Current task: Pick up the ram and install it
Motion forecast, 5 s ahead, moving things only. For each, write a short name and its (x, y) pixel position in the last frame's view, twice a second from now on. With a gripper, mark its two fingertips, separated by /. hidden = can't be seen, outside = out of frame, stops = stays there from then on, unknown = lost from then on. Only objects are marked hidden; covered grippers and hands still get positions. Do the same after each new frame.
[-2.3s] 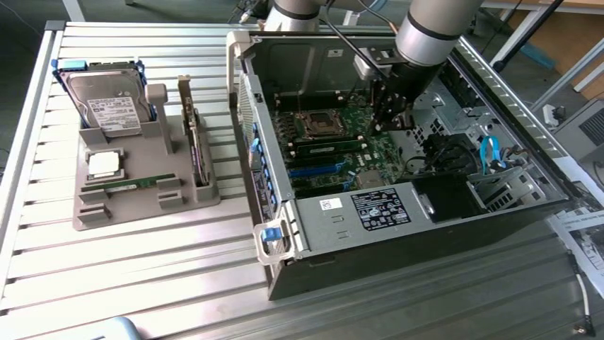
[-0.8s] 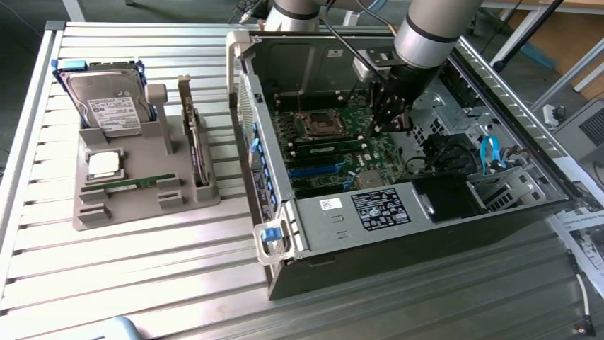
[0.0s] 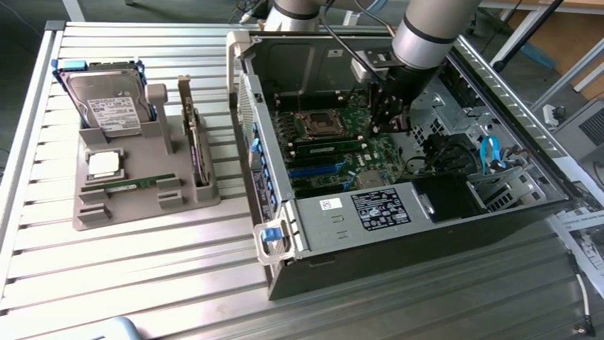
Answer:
black robot gripper: (371, 136)/(369, 133) (368, 137)/(366, 134) (365, 137)/(363, 134) (363, 138)/(361, 135) (362, 140)/(360, 137) stops

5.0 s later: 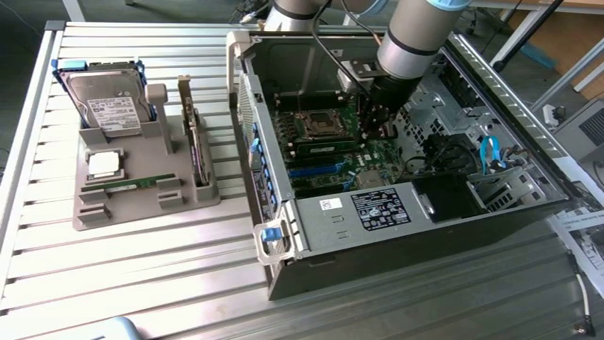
black robot gripper: (361, 144)/(359, 141) (362, 141)/(360, 138) (363, 139)/(361, 136) (364, 136)/(362, 133) (367, 132)/(365, 129) (367, 131)/(365, 128) (367, 131)/(365, 128) (364, 131)/(362, 128) (361, 131)/(359, 128) (356, 132)/(354, 129) (351, 132)/(349, 130)

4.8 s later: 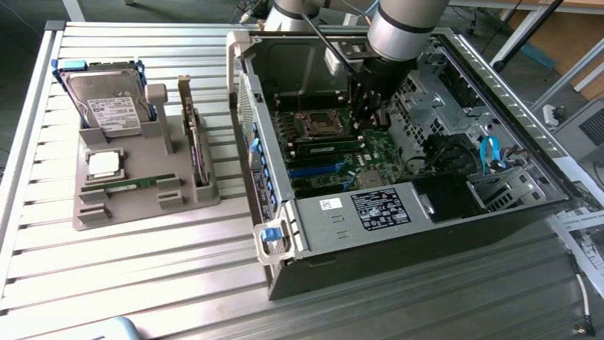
black robot gripper: (353, 132)/(351, 129) (349, 133)/(347, 130) (345, 133)/(343, 130) (341, 133)/(339, 130) (338, 134)/(336, 131) (334, 134)/(332, 131) (331, 135)/(329, 132) (327, 135)/(325, 132) (324, 135)/(322, 132) (321, 136)/(320, 133) (318, 136)/(317, 133)

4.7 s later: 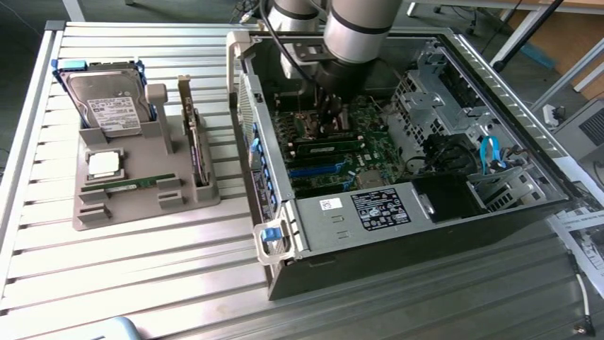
black robot gripper: (320, 136)/(319, 133) (317, 136)/(316, 134) (314, 137)/(313, 134) (311, 137)/(310, 134) (308, 137)/(307, 135) (306, 138)/(305, 135) (303, 138)/(302, 135) (301, 139)/(300, 136) (299, 139)/(298, 136) stops

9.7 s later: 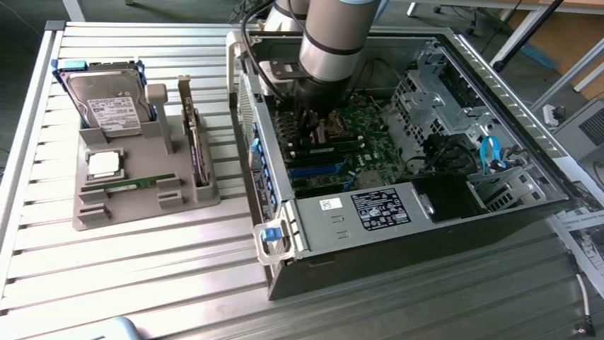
black robot gripper: (302, 147)/(301, 144) (302, 148)/(301, 145) (302, 148)/(301, 145) (303, 146)/(302, 143) (303, 142)/(302, 139) (304, 139)/(303, 136) (305, 136)/(304, 133) (306, 133)/(305, 130) (308, 130)/(307, 127) (312, 128)/(311, 125) (318, 128)/(317, 125)

